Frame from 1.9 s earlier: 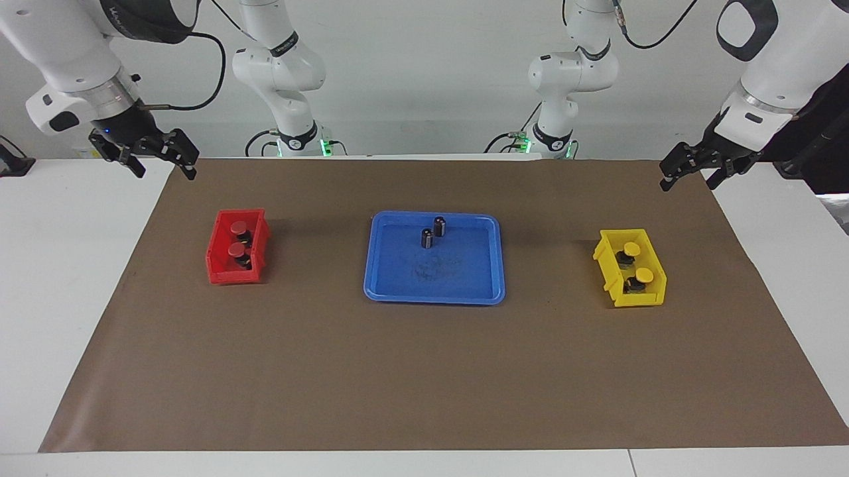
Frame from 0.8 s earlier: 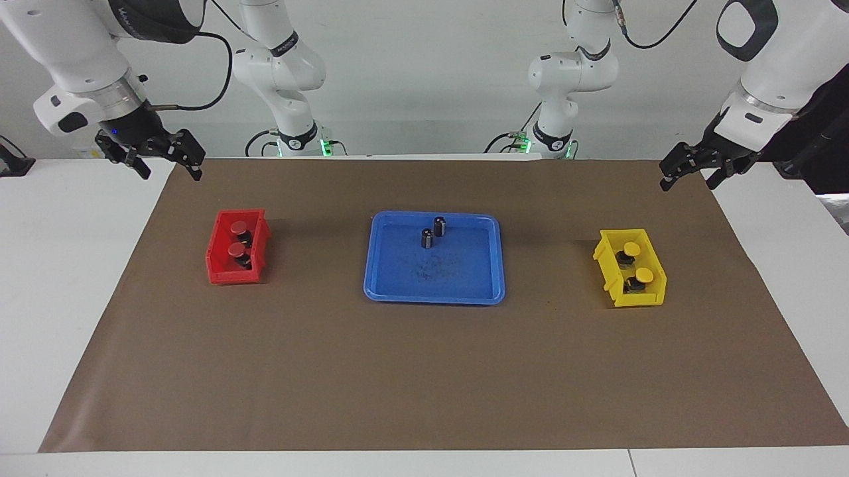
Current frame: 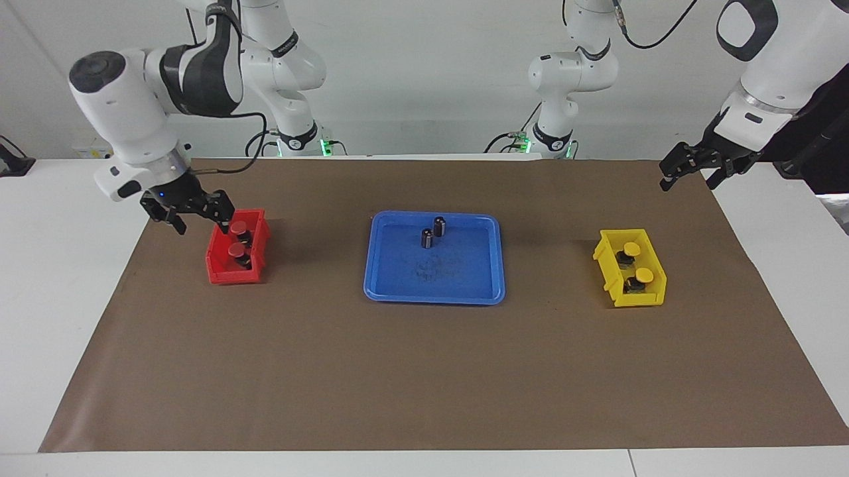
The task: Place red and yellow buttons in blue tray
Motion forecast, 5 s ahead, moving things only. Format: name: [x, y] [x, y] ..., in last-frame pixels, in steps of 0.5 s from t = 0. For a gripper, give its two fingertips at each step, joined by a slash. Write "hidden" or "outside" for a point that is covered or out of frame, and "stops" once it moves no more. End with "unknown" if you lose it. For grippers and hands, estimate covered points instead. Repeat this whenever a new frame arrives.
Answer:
red push button: [240, 254] [240, 254] [240, 254] [240, 254] [240, 254] [240, 254] [240, 254] [232, 249] [245, 243] [335, 250] [411, 264]
robot's left gripper: [667, 187]/[710, 185] [667, 187]/[710, 185] [667, 187]/[710, 185] [667, 187]/[710, 185] [667, 187]/[710, 185] [667, 187]/[710, 185] [667, 187]/[710, 185] [664, 187]/[707, 185] [661, 185]/[704, 183] [672, 184]/[713, 181] [668, 219]/[705, 216]
robot's right gripper: [185, 233]/[225, 232] [214, 262]/[247, 262] [219, 261]/[248, 260] [213, 258]/[242, 257] [218, 257]/[246, 256] [219, 256]/[246, 254] [222, 256]/[246, 254] [225, 256]/[242, 255] [204, 232]/[223, 230] [329, 247]/[348, 247] [413, 264]/[429, 266]

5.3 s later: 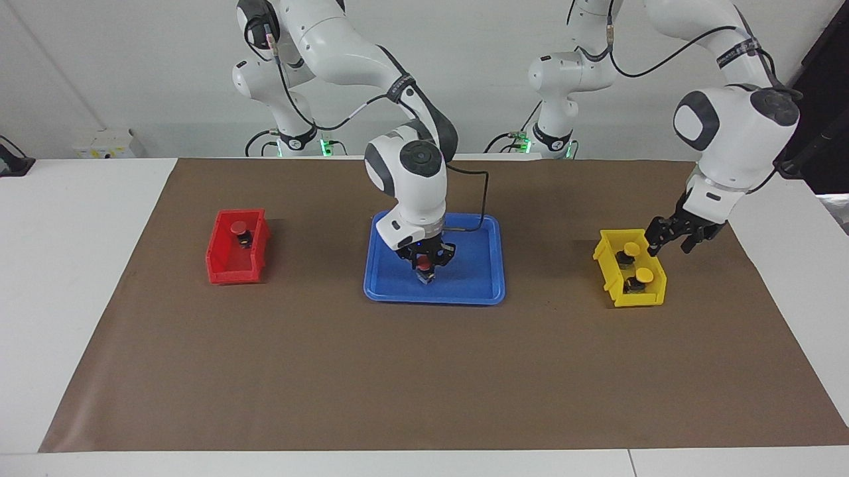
red push button: [241, 233] [241, 233] [241, 233] [241, 233] [241, 233] [241, 233] [241, 233] [241, 233] [234, 228] [270, 223] [323, 234]
yellow push button: [639, 280] [639, 280] [639, 280] [639, 280] [643, 262] [597, 253] [487, 280] [462, 279] stops
robot's left gripper: [653, 253]/[686, 250] [640, 275]/[666, 272] [633, 276]/[657, 273] [637, 277]/[652, 275] [643, 262]/[660, 261] [585, 247]/[603, 245] [478, 280]/[495, 278] [454, 277]/[471, 275] [445, 271]/[472, 267] [568, 235]/[607, 229] [634, 259]/[663, 253]
robot's right gripper: [416, 268]/[432, 271] [412, 267]/[436, 271] [321, 260]/[352, 264] [224, 238]/[252, 236] [224, 240]/[249, 239] [227, 239]/[251, 237] [225, 237]/[248, 235] [230, 236]/[252, 234] [228, 233]/[244, 231] [247, 219]/[265, 219] [367, 235]/[385, 236]

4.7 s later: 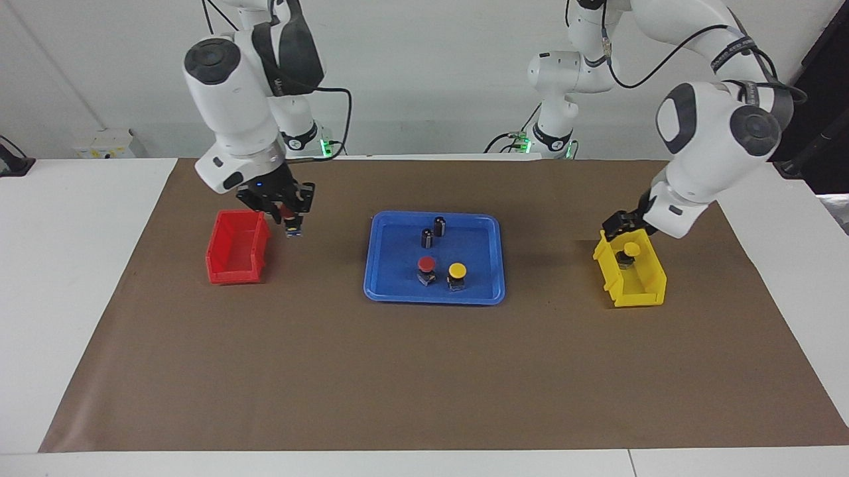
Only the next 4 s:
red push button: [289, 221] [337, 240] [385, 259] [390, 265] stops
yellow push button: [627, 253] [627, 253] [627, 253] [629, 255] [650, 233] [580, 244] [503, 267] [492, 273] [484, 277]
robot's left gripper: [613, 239]/[650, 232] [630, 258]/[657, 253] [622, 250]/[647, 246] [622, 251]/[640, 248] [641, 236]/[656, 234] [590, 232]/[607, 230] [488, 267]/[504, 265] [476, 275]/[491, 273] [476, 271]/[505, 266]
robot's right gripper: [283, 221]/[301, 221] [391, 245]/[408, 246] [390, 261]/[406, 263] [382, 268]/[398, 269] [343, 261]/[381, 266] [220, 202]/[262, 208] [144, 175]/[192, 178] [148, 183]/[195, 186] [150, 181]/[198, 184]

